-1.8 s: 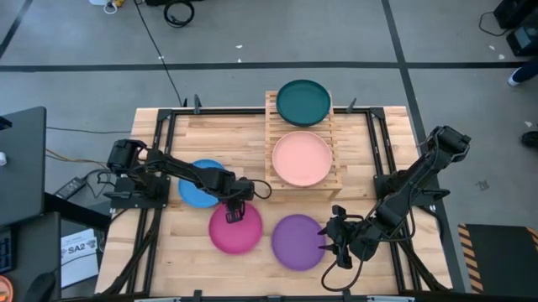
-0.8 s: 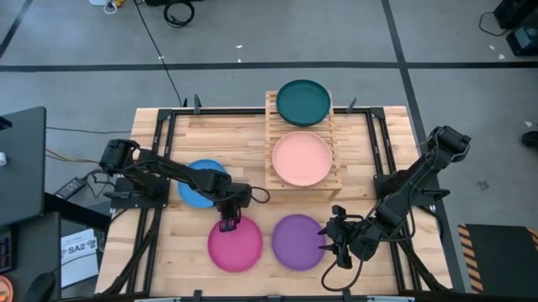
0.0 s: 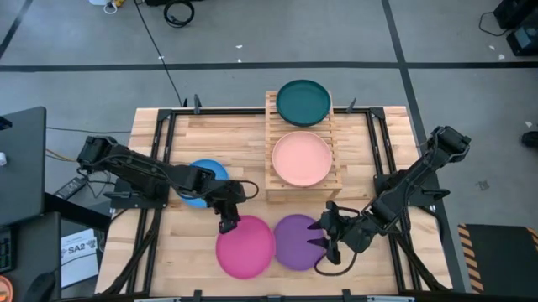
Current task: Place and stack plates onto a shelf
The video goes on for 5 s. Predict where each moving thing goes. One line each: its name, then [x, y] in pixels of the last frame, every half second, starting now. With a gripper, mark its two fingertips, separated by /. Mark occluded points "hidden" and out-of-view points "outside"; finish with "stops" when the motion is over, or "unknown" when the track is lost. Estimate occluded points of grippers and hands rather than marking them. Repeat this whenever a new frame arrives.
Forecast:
magenta plate: [245, 247] [263, 232] [265, 225] [266, 219] [268, 214] [272, 205] [274, 200] [274, 199] [274, 201] stops
robot's left gripper: [240, 220]/[240, 220] [252, 207]/[252, 207] [250, 194]/[250, 194] [249, 193]/[249, 193] [249, 191]/[249, 192] [250, 186]/[251, 187] [250, 184]/[251, 184] [251, 185]/[252, 187] [251, 186]/[252, 188] [252, 191]/[253, 193] [252, 196]/[256, 205]
robot's right gripper: [307, 241]/[308, 229] [297, 235]/[298, 223] [293, 231]/[293, 220] [290, 225]/[292, 214] [288, 220]/[290, 210] [288, 196]/[292, 187] [288, 185]/[290, 182] stops

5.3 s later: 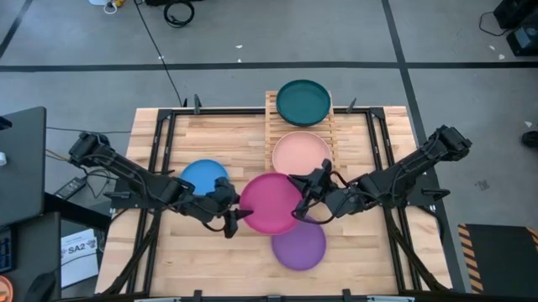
magenta plate: [272, 203] [272, 196] [288, 143] [299, 105] [304, 85] [302, 92] [303, 96] stops
robot's left gripper: [250, 203]/[253, 212] [242, 210]/[243, 220] [240, 215]/[241, 225] [240, 214]/[242, 224] [240, 214]/[242, 224] [240, 214]/[242, 224] [240, 214]/[242, 224] [240, 214]/[242, 224] [240, 214]/[242, 224] [241, 214]/[241, 225] [235, 211]/[235, 222]
robot's right gripper: [289, 177]/[289, 176] [290, 168]/[290, 168] [310, 122]/[310, 122] [334, 76]/[334, 76] [327, 73]/[327, 73] [322, 82]/[322, 82] [323, 83]/[324, 83] [323, 83]/[325, 83] [322, 82]/[331, 81] [323, 81]/[334, 77] [328, 107]/[334, 98]

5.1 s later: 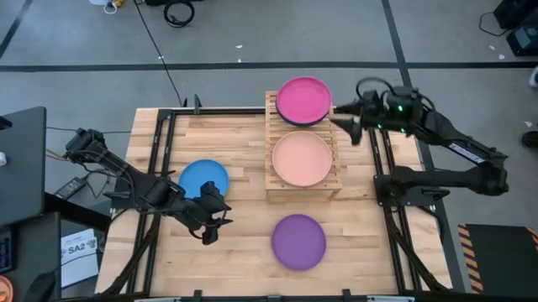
blue plate: [203, 183] [203, 183] [203, 183] [203, 183] [203, 182] [204, 182] [206, 179] [211, 178] [221, 179] [234, 180] [258, 179]
robot's left gripper: [232, 210]/[233, 221] [222, 206]/[224, 216] [218, 202]/[221, 212] [217, 194]/[221, 202] [217, 192]/[222, 200] [218, 197]/[220, 199] [219, 198]/[219, 198] [217, 198]/[217, 198] [224, 203]/[224, 203] [237, 208]/[237, 208] [251, 209]/[251, 209]
robot's right gripper: [330, 118]/[335, 108] [319, 171]/[319, 158] [319, 208]/[314, 194] [320, 233]/[312, 218] [319, 240]/[312, 225] stops

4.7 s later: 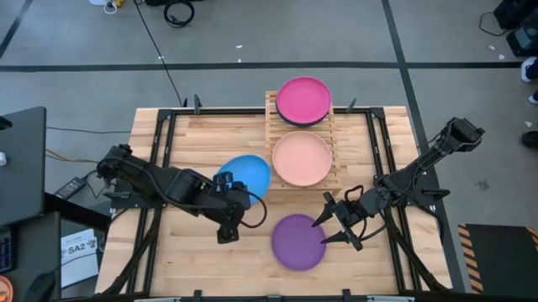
blue plate: [242, 181] [268, 178] [286, 157] [301, 151] [303, 154] stops
robot's left gripper: [242, 210]/[242, 210] [258, 209]/[258, 209] [272, 190]/[272, 190] [286, 178]/[286, 178] [290, 180]/[290, 180] [290, 178]/[289, 180] [291, 172]/[288, 180] stops
robot's right gripper: [320, 243]/[312, 228] [320, 243]/[312, 228] [322, 245]/[314, 230] [329, 253]/[319, 239] [329, 253]/[319, 239] [329, 253]/[319, 238] [329, 253]/[319, 238] [329, 253]/[319, 239] [330, 254]/[320, 240] [343, 265]/[332, 251] [336, 262]/[327, 251]

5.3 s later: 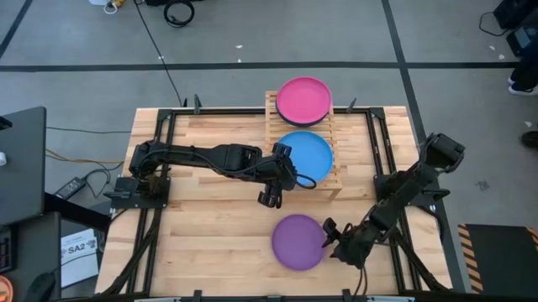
purple plate: [298, 242] [300, 241] [301, 236] [302, 234] [300, 237] [297, 248] [294, 254] [291, 260] [288, 262] [286, 244] [291, 206]
robot's left gripper: [292, 169]/[288, 183] [292, 169]/[289, 183] [293, 169]/[289, 183] [293, 169]/[289, 183] [274, 163]/[272, 178] [241, 169]/[239, 185] [213, 186]/[215, 202] [218, 199]/[219, 213] [222, 203]/[223, 217] [227, 205]/[227, 219] [227, 205]/[227, 219]
robot's right gripper: [330, 256]/[323, 247] [325, 254]/[320, 248] [322, 252]/[321, 250] [322, 253]/[321, 252] [319, 257]/[319, 257] [316, 267]/[316, 267] [315, 274]/[315, 274] [314, 278]/[314, 277] [313, 290]/[313, 289] [314, 273]/[314, 272] [315, 233]/[315, 233]

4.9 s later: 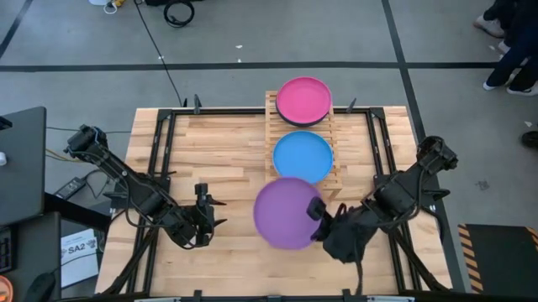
purple plate: [288, 213] [301, 177] [304, 162] [304, 152] [304, 154] stops
robot's right gripper: [314, 241]/[314, 241] [321, 206]/[321, 205] [324, 177]/[324, 177] [319, 175]/[319, 174] [319, 181]/[319, 181] [318, 179]/[318, 178] [318, 180]/[317, 178] [315, 179]/[313, 173] [314, 176]/[312, 168] stops

